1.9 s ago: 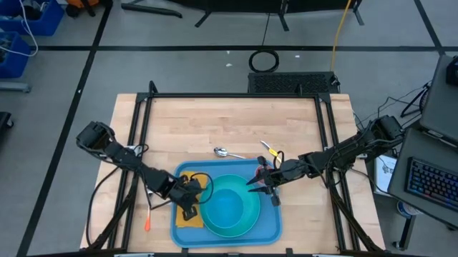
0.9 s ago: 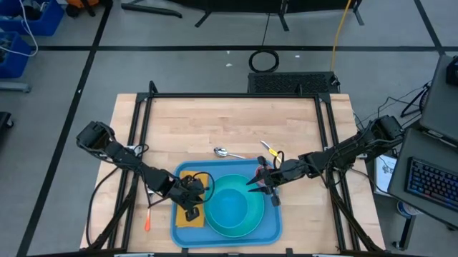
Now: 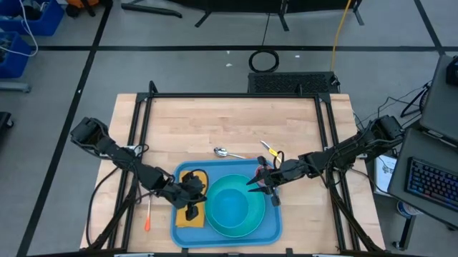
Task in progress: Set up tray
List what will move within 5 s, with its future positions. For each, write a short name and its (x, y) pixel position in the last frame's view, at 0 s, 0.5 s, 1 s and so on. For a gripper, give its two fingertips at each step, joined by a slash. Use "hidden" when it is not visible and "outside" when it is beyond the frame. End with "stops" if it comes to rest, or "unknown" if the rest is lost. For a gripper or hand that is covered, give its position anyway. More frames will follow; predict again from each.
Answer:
robot's left gripper: (207, 199)/(207, 199) (208, 203)/(208, 203) (210, 204)/(210, 204) (215, 204)/(215, 204) (218, 203)/(218, 203) (212, 201)/(212, 201) (198, 191)/(198, 191) (188, 173)/(188, 173) (179, 185)/(179, 185) (167, 191)/(168, 191) (152, 199)/(161, 200)
robot's right gripper: (248, 190)/(246, 185) (248, 190)/(246, 185) (248, 190)/(246, 185) (248, 190)/(246, 185) (248, 190)/(246, 185) (249, 190)/(248, 185) (249, 189)/(247, 184) (247, 181)/(246, 175) (255, 163)/(255, 157) (260, 146)/(261, 140) (259, 144)/(260, 138)

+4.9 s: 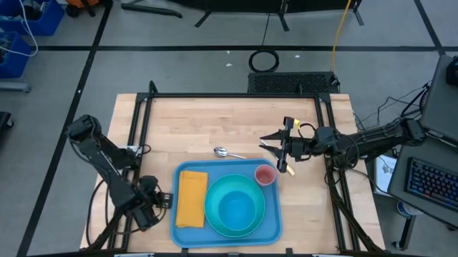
robot's left gripper: (155, 197)/(162, 198) (150, 200)/(159, 201) (148, 203)/(158, 204) (143, 202)/(153, 203) (144, 200)/(153, 201) (145, 201)/(155, 202) (146, 200)/(155, 201) (147, 200)/(154, 201) (153, 203)/(160, 203) (157, 203)/(158, 204) (158, 202)/(159, 202)

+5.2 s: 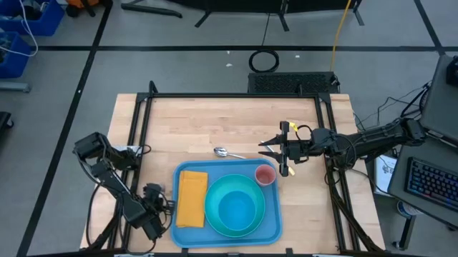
orange-handled fork: hidden hidden (175, 197) (188, 191) (187, 196) (186, 199) stops
robot's left gripper: (158, 200)/(159, 200) (163, 196)/(163, 197) (179, 187)/(179, 187) (188, 184)/(188, 184) (188, 190)/(188, 190) (184, 191)/(185, 191) (185, 191)/(186, 192) (186, 191)/(186, 191) (194, 175)/(196, 176) (198, 161)/(199, 162) (199, 159)/(200, 160)
robot's right gripper: (258, 151)/(258, 145) (258, 151)/(258, 145) (258, 151)/(258, 145) (258, 152)/(258, 146) (258, 152)/(258, 146) (258, 152)/(258, 146) (258, 152)/(258, 146) (258, 152)/(258, 146) (258, 152)/(258, 146) (261, 136)/(263, 130) (269, 135)/(270, 129)

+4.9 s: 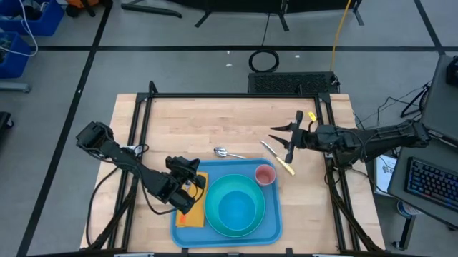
robot's left gripper: (198, 159)/(200, 160) (199, 157)/(200, 158) (199, 158)/(200, 159) (199, 151)/(200, 152) (198, 148)/(199, 148) (197, 146)/(198, 147) (197, 147)/(198, 148) (197, 150)/(198, 151) (196, 149)/(197, 150) (195, 139)/(196, 140) (193, 127)/(194, 127)
robot's right gripper: (269, 134)/(270, 129) (258, 138)/(259, 133) (244, 140)/(244, 136) (235, 142)/(235, 138) (229, 141)/(228, 137) (232, 140)/(231, 136) (231, 148)/(230, 145) (224, 153)/(224, 151) (230, 156)/(229, 154) (242, 161)/(241, 159) (258, 164)/(257, 163)

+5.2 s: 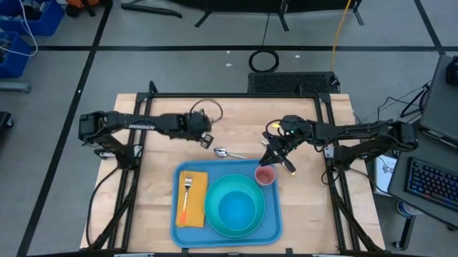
robot's left gripper: (200, 132)/(200, 132) (208, 139)/(212, 141) (209, 144)/(213, 146) (209, 147)/(213, 149) (212, 148)/(216, 150) (212, 148)/(215, 149) (213, 150)/(217, 152) (215, 152)/(219, 154) (216, 150)/(219, 152) (218, 149)/(219, 150) (219, 144)/(219, 144)

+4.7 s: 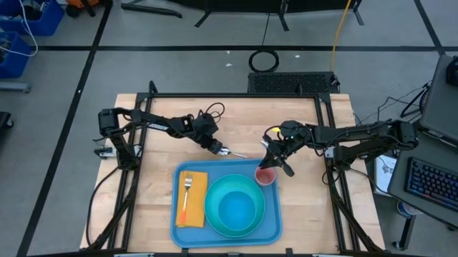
orange-handled spoon: (239, 155) (235, 148) (225, 149) (218, 175) (220, 182) (220, 188) (220, 187) (220, 184) stops
robot's left gripper: (219, 149)/(219, 149) (215, 140)/(215, 140) (205, 138)/(205, 139) (201, 159)/(201, 159) (204, 166)/(204, 166) (203, 169)/(203, 170) (203, 169)/(203, 169) (204, 166)/(204, 166) stops
robot's right gripper: (260, 168)/(259, 167) (260, 168)/(259, 167) (254, 161)/(253, 159) (256, 169)/(252, 162) (251, 181)/(247, 175) (242, 192)/(238, 185) (239, 195)/(235, 188) (238, 199)/(235, 193) stops

